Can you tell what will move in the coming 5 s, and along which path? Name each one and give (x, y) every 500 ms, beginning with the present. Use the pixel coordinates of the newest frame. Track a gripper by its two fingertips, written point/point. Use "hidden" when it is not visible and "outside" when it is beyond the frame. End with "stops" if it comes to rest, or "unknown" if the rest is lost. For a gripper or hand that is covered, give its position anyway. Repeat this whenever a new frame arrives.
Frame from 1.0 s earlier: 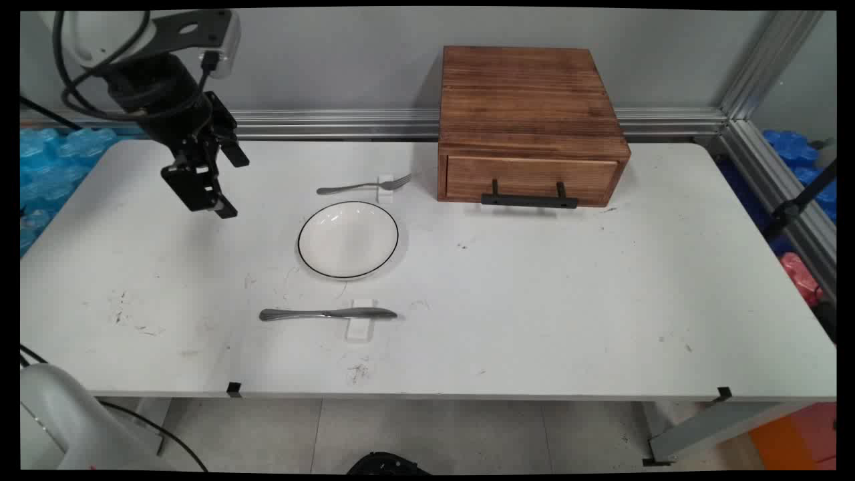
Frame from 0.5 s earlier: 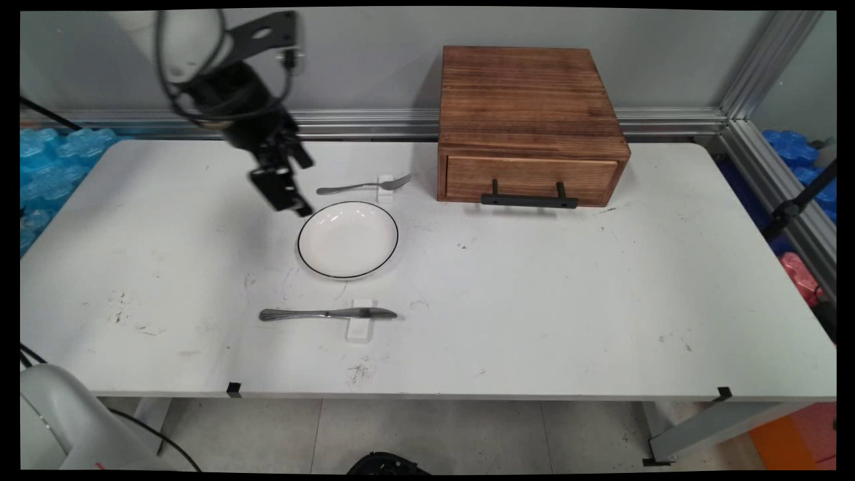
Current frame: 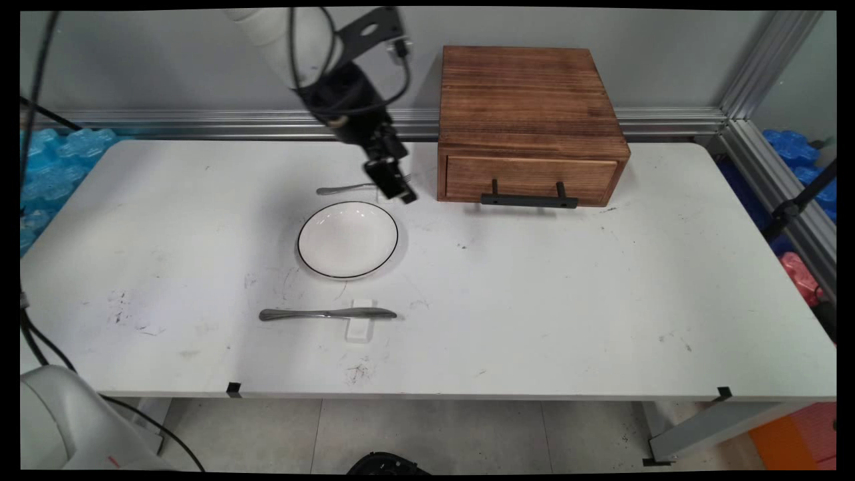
wooden drawer with black handle: (525, 126) (525, 126) (525, 126) (525, 126) (525, 126) (525, 127) (525, 128) (525, 132) (527, 142) (528, 153) (529, 164)
black robot gripper: (409, 199)/(401, 152) (469, 197)/(456, 151) (492, 207)/(480, 160) (513, 218)/(501, 170) (531, 228)/(520, 180) (533, 235)/(522, 187) (535, 242)/(525, 193) (537, 252)/(526, 202) (537, 266)/(526, 215) (537, 281)/(526, 228) (538, 299)/(528, 243)

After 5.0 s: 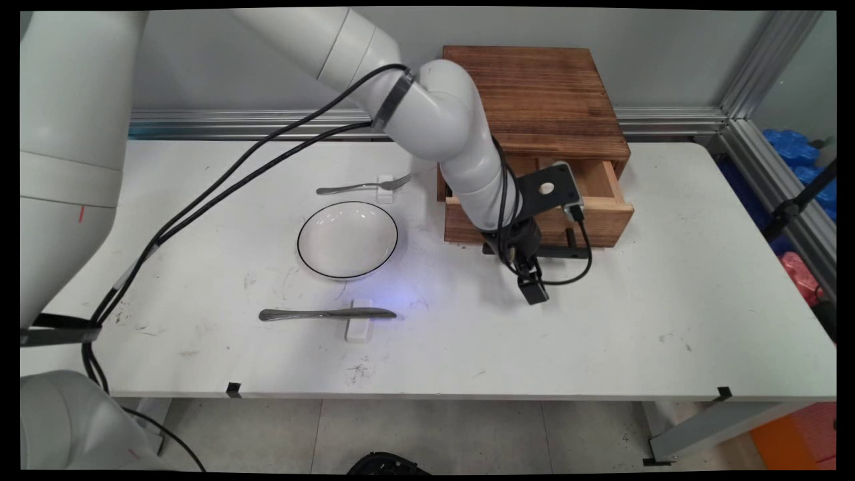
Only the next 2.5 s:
wooden drawer with black handle: (529, 164) (532, 176) (534, 192) (536, 208) (538, 223) (538, 231)
black robot gripper: (538, 299)/(528, 243) (541, 317)/(530, 258) (548, 344)/(535, 280) (553, 369)/(539, 302) (556, 393)/(542, 323) (557, 405)/(542, 333)

